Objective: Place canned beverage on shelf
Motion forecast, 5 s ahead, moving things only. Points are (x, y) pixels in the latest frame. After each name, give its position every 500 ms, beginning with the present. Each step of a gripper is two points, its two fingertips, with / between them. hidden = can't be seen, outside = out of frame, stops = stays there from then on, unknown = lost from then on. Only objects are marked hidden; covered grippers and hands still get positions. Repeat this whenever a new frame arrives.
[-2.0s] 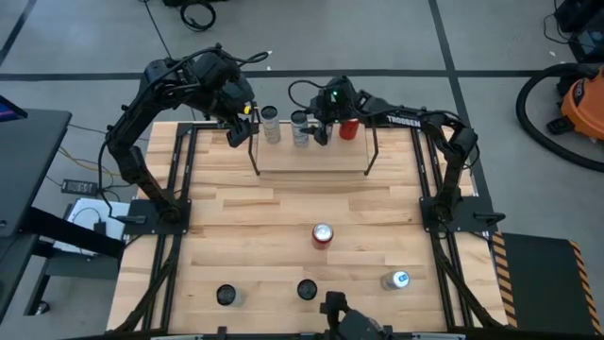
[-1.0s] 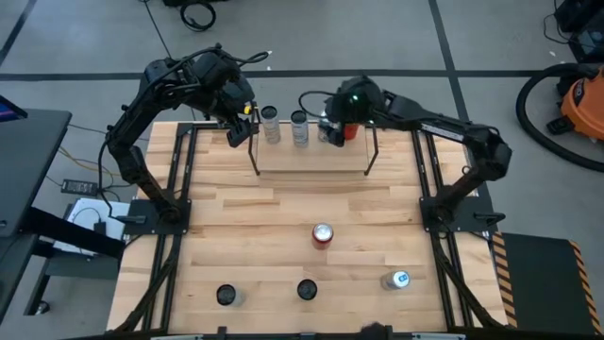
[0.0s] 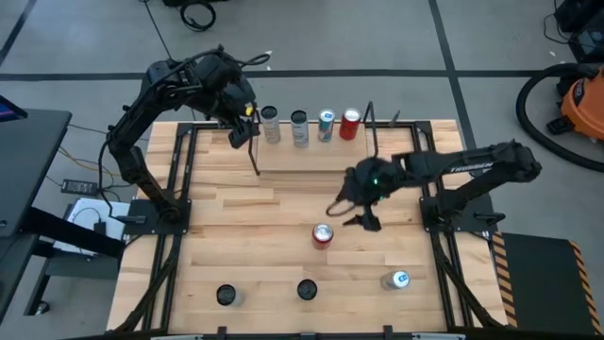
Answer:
red soda can: (322, 236) (322, 236) (322, 236) (323, 229) (334, 188) (352, 148) stops
robot's right gripper: (342, 225)/(336, 201) (328, 243)/(321, 219) (324, 247)/(318, 224) (322, 240)/(318, 221) (334, 192)/(333, 171) (351, 150)/(355, 133) (354, 152)/(358, 136) (348, 152)/(352, 137) (351, 152)/(356, 134) stops

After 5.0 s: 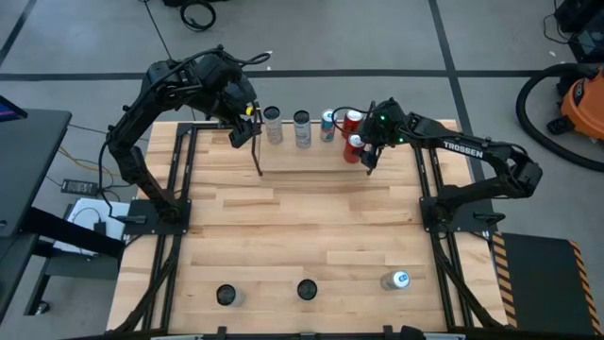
silver and blue can: (395, 280) (395, 280) (395, 280) (395, 280) (395, 280) (395, 280) (395, 280) (395, 280) (395, 280) (350, 206) (340, 162)
robot's right gripper: (352, 152)/(358, 133) (350, 138)/(358, 118) (374, 176)/(378, 157) (394, 208)/(400, 188) (401, 259)/(405, 236) (402, 282)/(406, 257) (399, 288)/(406, 264) (396, 291)/(402, 267) (394, 286)/(396, 270) (369, 246)/(368, 230) (334, 164)/(335, 148)

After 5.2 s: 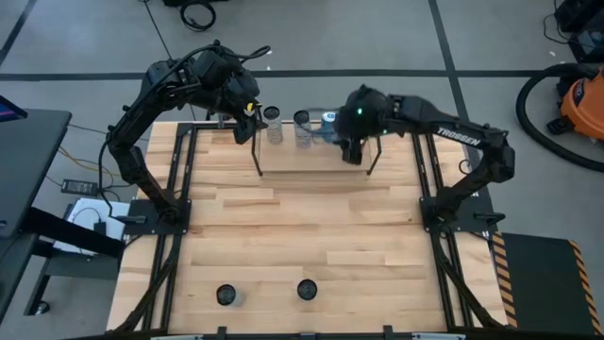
silver and blue can: (333, 133) (328, 136) (329, 145) (329, 145) (329, 146) (329, 146) (329, 146) (329, 146) (329, 146) hidden hidden
robot's left gripper: (261, 107)/(268, 126) (261, 107)/(267, 126) (261, 107)/(267, 126) (261, 107)/(267, 126) (261, 107)/(267, 126) (261, 107)/(267, 126) (261, 107)/(267, 126) (261, 107)/(267, 126) (261, 107)/(267, 126) (259, 109)/(265, 128) (252, 118)/(259, 136)
robot's right gripper: (333, 144)/(336, 128) (335, 144)/(337, 130) (332, 155)/(333, 141) (332, 153)/(334, 139) (331, 153)/(333, 140) (331, 156)/(332, 143) (333, 154)/(334, 140) (330, 153)/(332, 137) (333, 150)/(334, 133) (330, 156)/(332, 138) (329, 175)/(329, 152)

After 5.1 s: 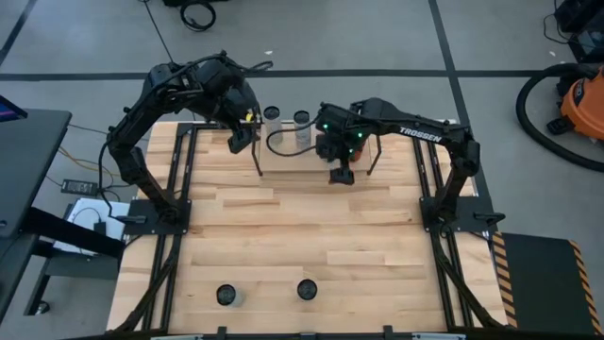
tall pale can with black top: (229, 296) (229, 296) (229, 296) (229, 296) (229, 296) (229, 296) (229, 296) (230, 296) (232, 294) (238, 279) (247, 251)
robot's left gripper: (254, 121)/(260, 140) (260, 148)/(265, 169) (241, 164)/(249, 184) (233, 193)/(240, 210) (242, 220)/(246, 236) (234, 245)/(235, 263) (217, 271)/(215, 292) (216, 289)/(217, 310) (223, 292)/(226, 312) (234, 277)/(241, 294) (241, 247)/(251, 263)
robot's right gripper: (329, 184)/(328, 163) (343, 221)/(332, 200) (349, 221)/(337, 198) (341, 214)/(329, 190) (341, 214)/(330, 190) (340, 214)/(328, 189) (333, 213)/(324, 188) (329, 212)/(320, 187) stops

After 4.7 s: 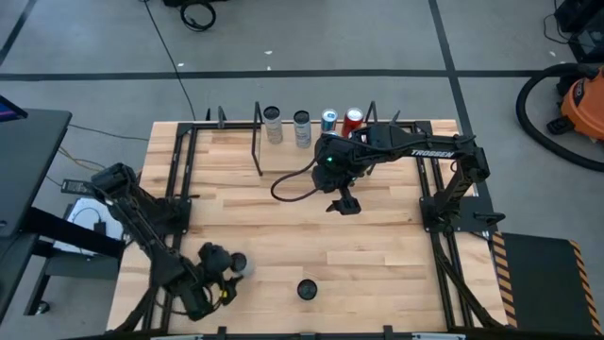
tall pale can with black top: (242, 264) (251, 243) (269, 231) (280, 223) (282, 223) (282, 224) (282, 226) (282, 230) (276, 238) (271, 246) (271, 246)
robot's left gripper: (235, 262)/(244, 278) (247, 239)/(258, 254) (266, 224)/(276, 240) (265, 220)/(275, 235) (275, 217)/(285, 231) (275, 224)/(284, 237) (275, 228)/(282, 239) (283, 224)/(286, 235) (276, 236)/(270, 247) (273, 245)/(262, 257) (275, 245)/(263, 258)
robot's right gripper: (327, 212)/(317, 187) (327, 212)/(317, 187) (327, 212)/(317, 187) (327, 212)/(317, 187) (326, 212)/(316, 187) (326, 212)/(316, 187) (326, 212)/(316, 187) (333, 211)/(324, 186) (329, 227)/(318, 202) (315, 251)/(296, 223) (301, 258)/(282, 229)

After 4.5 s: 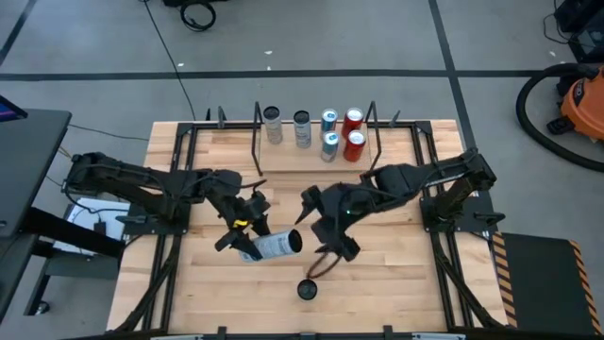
tall pale can with black top: (271, 246) (271, 246) (272, 246) (274, 247) (278, 240) (279, 211) (284, 189) (293, 165) (308, 155) (326, 178) (341, 196)
robot's left gripper: (273, 245)/(262, 257) (275, 245)/(263, 258) (275, 245)/(263, 257) (278, 239)/(265, 253) (281, 234)/(267, 251) (276, 208)/(267, 225) (274, 182)/(271, 198) (273, 183)/(270, 199) (273, 182)/(270, 199) (273, 177)/(273, 194) (273, 177)/(273, 194)
robot's right gripper: (315, 251)/(296, 223) (301, 258)/(282, 229) (292, 259)/(276, 233) (292, 255)/(279, 236) (292, 252)/(280, 232) (287, 214)/(281, 193) (292, 201)/(288, 181) (301, 169)/(300, 150) (316, 156)/(318, 139) (338, 189)/(339, 172) (346, 203)/(348, 188)

